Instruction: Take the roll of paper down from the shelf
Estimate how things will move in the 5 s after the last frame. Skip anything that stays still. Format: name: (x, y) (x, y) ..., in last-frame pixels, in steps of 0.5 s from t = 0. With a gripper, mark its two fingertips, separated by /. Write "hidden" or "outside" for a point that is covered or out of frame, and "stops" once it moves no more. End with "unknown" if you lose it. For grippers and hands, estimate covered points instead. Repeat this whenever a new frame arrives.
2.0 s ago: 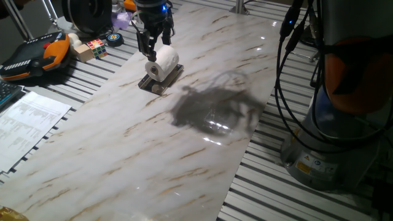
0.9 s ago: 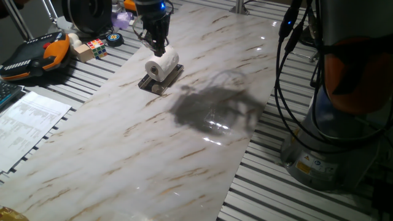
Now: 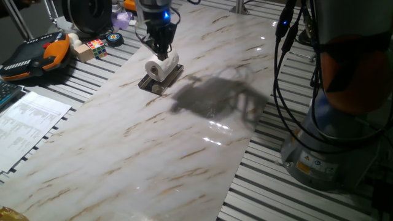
gripper: (164, 60)/(164, 60) (163, 61)/(163, 61) (160, 61)/(160, 61) (163, 57)/(163, 57) (163, 58)/(163, 58) (164, 58)/(164, 58) (164, 56)/(164, 56) (163, 56)/(163, 56) (163, 55)/(163, 55) (160, 54)/(167, 55) (155, 50)/(172, 54)

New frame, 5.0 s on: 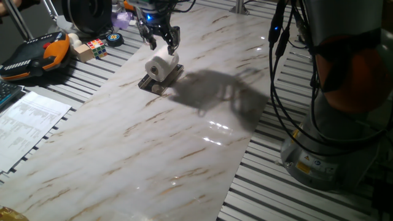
gripper: (157, 51)/(171, 55) (155, 51)/(171, 55) (155, 50)/(174, 56) (153, 53)/(173, 59) (152, 56)/(171, 62) (152, 57)/(171, 63) (152, 59)/(171, 65) (155, 61)/(170, 66) (156, 61)/(167, 64) (156, 59)/(167, 63) (153, 61)/(164, 64)

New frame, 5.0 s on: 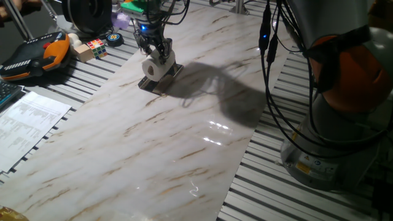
white paper roll: (158, 64) (155, 66) (152, 70) (150, 75) (147, 81) (145, 87) (143, 94) (142, 95) (143, 97) (144, 94) (145, 94)
gripper: (153, 61)/(164, 64) (149, 63)/(160, 67) (146, 68)/(157, 71) (143, 73)/(154, 77) (141, 78)/(151, 83) (137, 84)/(148, 88) (137, 93)/(150, 96) (137, 93)/(151, 95) (137, 95)/(152, 94) (137, 94)/(152, 91) (137, 94)/(151, 89)

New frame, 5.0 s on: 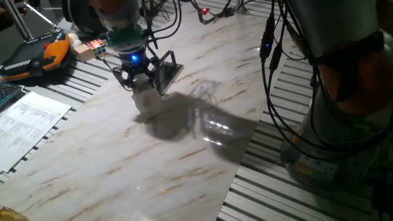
gripper: (137, 94)/(151, 89) (137, 94)/(151, 88) (137, 95)/(150, 89) (138, 99)/(149, 90) (139, 100)/(148, 91) (140, 102)/(147, 92) (140, 103)/(147, 94) (138, 105)/(149, 93) (136, 104)/(150, 88) (136, 97)/(152, 80) (139, 84)/(156, 68)

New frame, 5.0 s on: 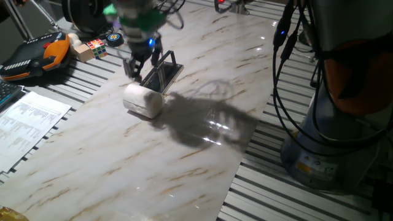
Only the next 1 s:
gripper: (139, 84)/(156, 68) (148, 64)/(162, 52) (154, 59)/(160, 54)

